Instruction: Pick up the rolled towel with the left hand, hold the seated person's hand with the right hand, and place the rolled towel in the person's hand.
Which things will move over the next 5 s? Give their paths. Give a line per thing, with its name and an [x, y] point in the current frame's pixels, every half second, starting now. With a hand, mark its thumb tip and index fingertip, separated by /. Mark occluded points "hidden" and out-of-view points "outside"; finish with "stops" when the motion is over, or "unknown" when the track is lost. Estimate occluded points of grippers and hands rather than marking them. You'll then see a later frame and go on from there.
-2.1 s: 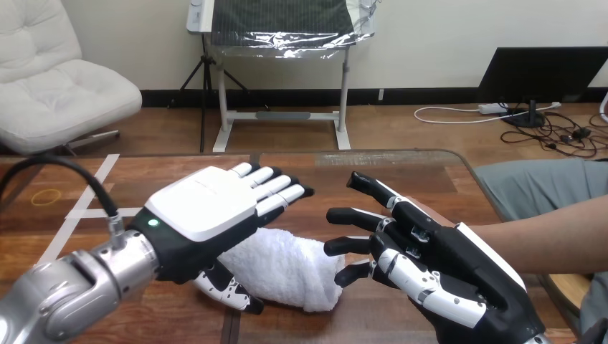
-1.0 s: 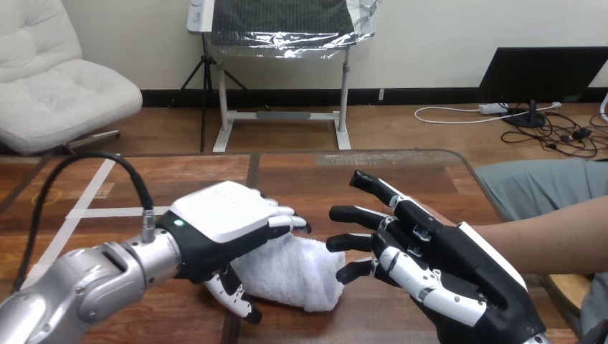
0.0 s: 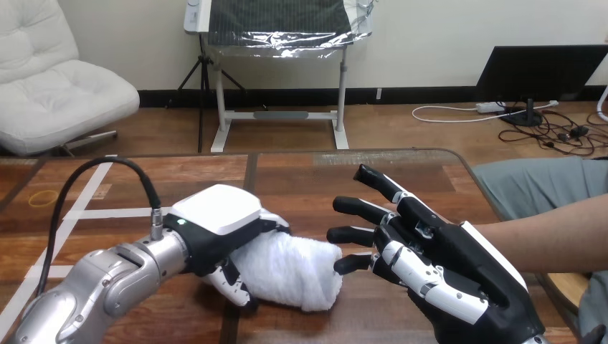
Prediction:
rolled white towel: [269, 269] [265, 272] [258, 274] [257, 274] [256, 273] [254, 274] [250, 278] [252, 278] [257, 277] [261, 276] [262, 262]
left robot hand: [253, 310]/[290, 234] [242, 307]/[271, 233] [239, 306]/[263, 239] [239, 306]/[259, 239] [240, 305]/[258, 238] [240, 305]/[254, 239] [240, 308]/[247, 243] [244, 309]/[248, 244] [250, 308]/[251, 243] [255, 308]/[255, 242] [264, 295]/[244, 233]
right robot hand: [378, 234]/[357, 171] [376, 235]/[356, 174] [379, 236]/[351, 177] [379, 241]/[354, 183] [380, 235]/[355, 176] [381, 226]/[355, 165] [382, 215]/[354, 150] [381, 214]/[355, 149] [381, 216]/[357, 152] [380, 218]/[358, 154] [382, 222]/[360, 159]

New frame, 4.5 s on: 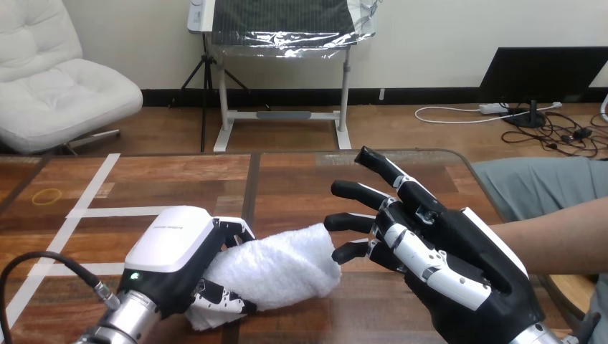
rolled white towel: [261, 276] [262, 262] [263, 249] [252, 250] [246, 245] [246, 233] [250, 211] [257, 201] [257, 205] [264, 209] [268, 211]
left robot hand: [255, 308]/[255, 242] [264, 295]/[244, 233] [273, 281]/[233, 224] [271, 280]/[219, 235] [270, 276]/[211, 235] [272, 268]/[207, 223] [277, 253]/[209, 200] [283, 248]/[211, 190] [284, 253]/[213, 194] [289, 257]/[219, 197] [292, 260]/[222, 198]
right robot hand: [380, 218]/[358, 154] [382, 222]/[360, 159] [384, 226]/[362, 164] [384, 228]/[364, 168] [390, 233]/[367, 174] [404, 234]/[382, 178] [433, 211]/[429, 168] [434, 209]/[442, 136] [418, 254]/[413, 162] [424, 265]/[411, 170] [433, 277]/[414, 180]

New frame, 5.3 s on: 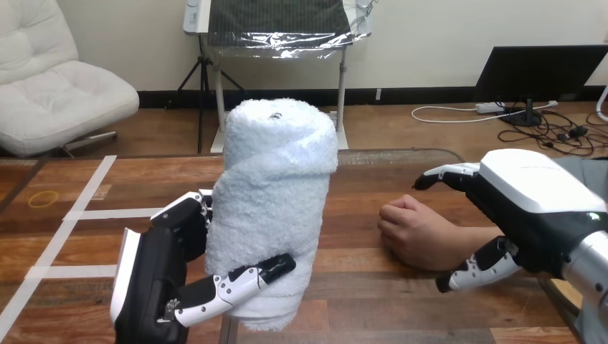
rolled white towel: [270, 213] [266, 211] [263, 206] [267, 200] [276, 199] [284, 198] [286, 196] [286, 195] [286, 196] stops
left robot hand: [294, 261]/[224, 199] [288, 259]/[221, 196] [282, 255]/[218, 188] [284, 251]/[222, 180] [290, 250]/[232, 177] [298, 248]/[242, 174] [298, 245]/[245, 172] [297, 242]/[246, 169] [297, 243]/[246, 170] [294, 244]/[244, 170] [291, 244]/[240, 171]
right robot hand: [438, 284]/[415, 186] [448, 281]/[425, 182] [455, 286]/[431, 186] [465, 288]/[441, 189] [474, 294]/[455, 198] [478, 305]/[461, 216] [483, 305]/[469, 222] [489, 302]/[479, 225] [487, 296]/[482, 225] [486, 294]/[484, 229] [488, 294]/[488, 233]

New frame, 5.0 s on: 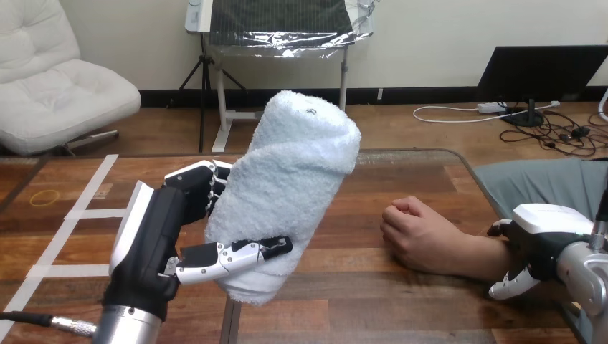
rolled white towel: [281, 197] [275, 195] [271, 194] [265, 196] [261, 197] [258, 198] [255, 200] [253, 203] [253, 208] [252, 213] [252, 217]
left robot hand: [291, 244]/[240, 171] [284, 241]/[235, 170] [280, 239]/[232, 171] [275, 235]/[228, 173] [272, 232]/[227, 176] [269, 232]/[224, 179] [266, 232]/[222, 182] [264, 233]/[220, 185] [263, 237]/[220, 191] [262, 241]/[220, 196] [261, 245]/[221, 200]
right robot hand: [488, 294]/[488, 233] [485, 299]/[487, 236] [485, 296]/[488, 235] [484, 287]/[486, 235] [483, 284]/[487, 234] [481, 285]/[487, 233] [480, 286]/[487, 233] [480, 286]/[488, 232] [481, 283]/[490, 230] [482, 279]/[492, 228] [479, 276]/[492, 223]
person's hand: [393, 203]/[384, 215] [393, 202]/[384, 214] [394, 201]/[385, 213] [393, 201]/[385, 213] [390, 202]/[382, 215] [390, 203]/[382, 216] [390, 204]/[382, 217] [389, 205]/[380, 217] [388, 206]/[376, 216] [387, 207]/[372, 215] [386, 200]/[361, 207]

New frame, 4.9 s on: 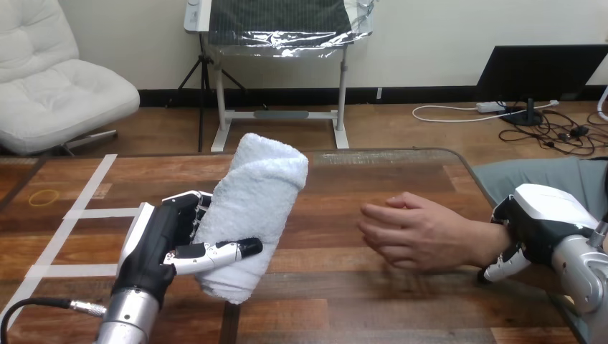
rolled white towel: [252, 218] [254, 216] [261, 210] [289, 208] [322, 197] [344, 183] [358, 179] [372, 174] [381, 173] [382, 178] [383, 187]
left robot hand: [261, 245]/[220, 201] [262, 243]/[222, 197] [271, 239]/[231, 191] [297, 238]/[260, 187] [330, 227]/[292, 177] [355, 214]/[313, 166] [371, 210]/[328, 161] [387, 206]/[342, 156] [396, 205]/[350, 156] [396, 210]/[351, 160] [397, 220]/[353, 166]
right robot hand: [480, 277]/[492, 224] [476, 273]/[489, 219] [469, 265]/[485, 211] [458, 252]/[476, 195] [451, 241]/[470, 182] [452, 235]/[473, 175] [459, 232]/[483, 172] [466, 228]/[492, 168] [471, 227]/[498, 166] [475, 233]/[498, 170] [477, 244]/[489, 173]
person's hand: [387, 201]/[362, 208] [382, 195]/[356, 202] [374, 184]/[350, 197] [365, 166]/[338, 178] [363, 151]/[329, 157] [371, 142]/[335, 138] [382, 136]/[349, 131] [394, 131]/[362, 124] [401, 128]/[370, 122] [401, 132]/[370, 125] [405, 141]/[375, 135]

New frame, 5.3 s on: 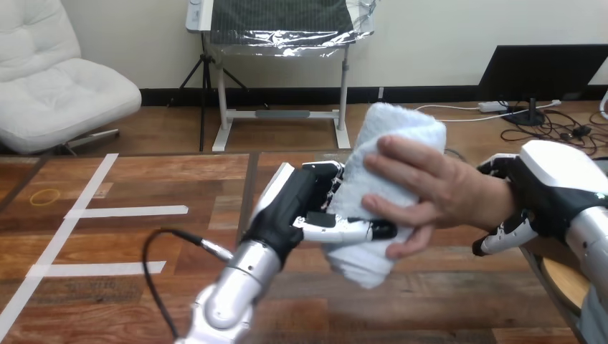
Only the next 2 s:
rolled white towel: [384, 195] [378, 211] [383, 229] [387, 231] [388, 219]
left robot hand: [396, 229]/[354, 171] [382, 249]/[351, 178] [355, 277]/[343, 207] [320, 298]/[322, 228] [292, 304]/[298, 234]
right robot hand: [475, 249]/[478, 172] [473, 258]/[469, 171] [477, 270]/[472, 184] [479, 277]/[473, 190] [479, 276]/[473, 187]
person's hand: [408, 149]/[378, 143] [411, 164]/[383, 160] [418, 177]/[390, 176] [425, 180]/[396, 180] [427, 172]/[399, 171]

